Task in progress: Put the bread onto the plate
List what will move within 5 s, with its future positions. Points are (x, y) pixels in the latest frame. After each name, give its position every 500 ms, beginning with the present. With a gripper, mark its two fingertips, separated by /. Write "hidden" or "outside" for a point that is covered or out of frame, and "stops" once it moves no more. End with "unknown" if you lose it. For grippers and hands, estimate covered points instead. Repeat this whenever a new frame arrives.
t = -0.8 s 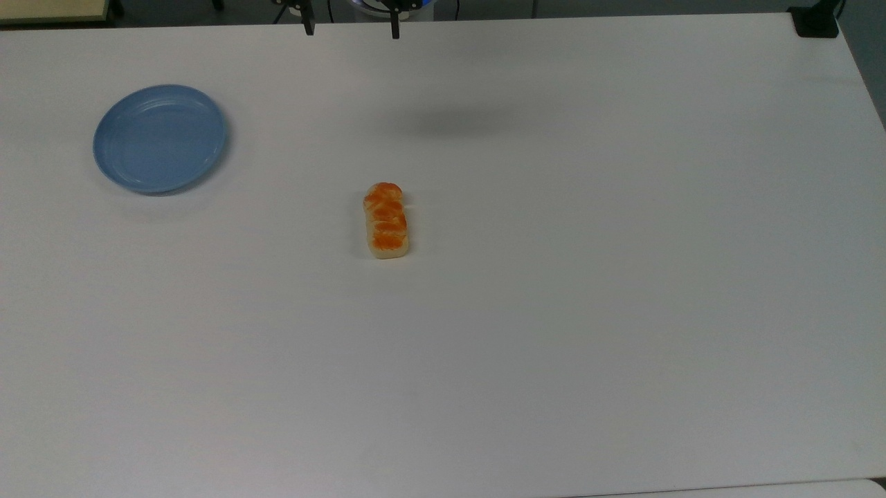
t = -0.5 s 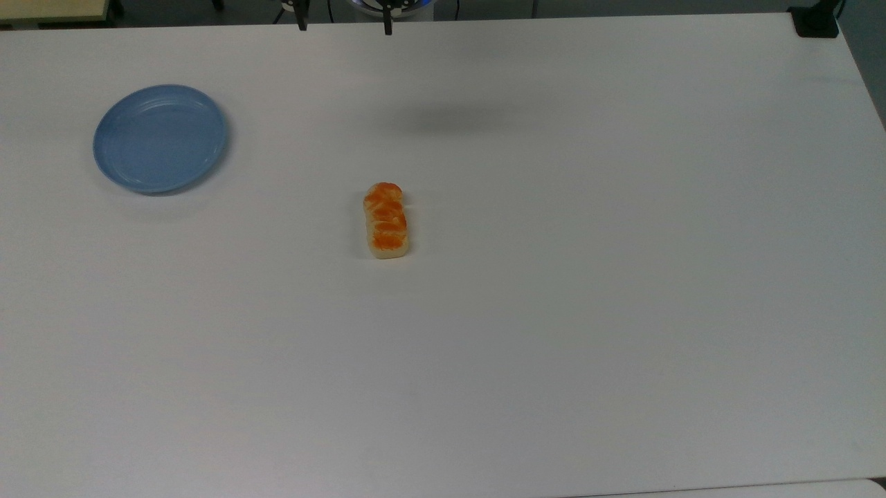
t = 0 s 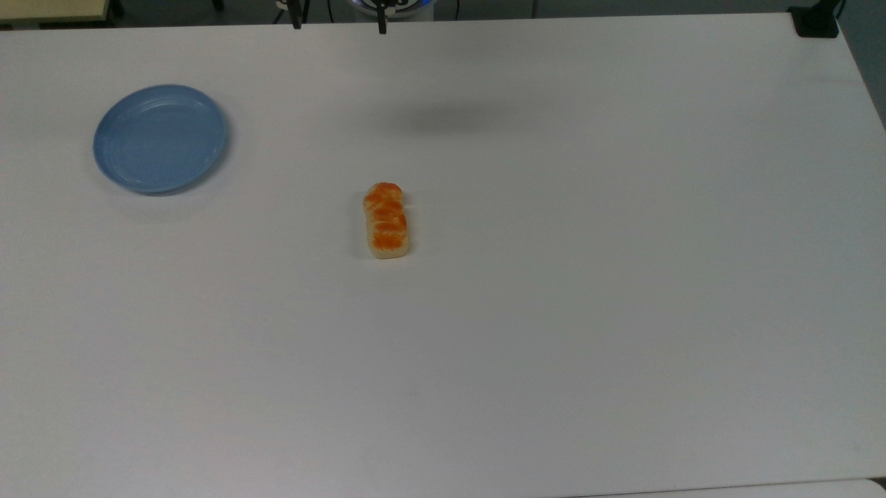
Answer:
golden bread loaf: (386, 220) (386, 220) (386, 220) (386, 220) (386, 220) (386, 220) (387, 220) (364, 209) (277, 169) (180, 122) (159, 120)
gripper: (301, 23)/(378, 27) (310, 37)/(386, 40) (322, 80)/(395, 81) (349, 147)/(415, 146) (351, 189)/(413, 188) (354, 212)/(410, 210) (365, 224)/(404, 222) (366, 220)/(390, 220) (260, 171)/(287, 170) (168, 123)/(194, 122) (140, 124)/(168, 124)

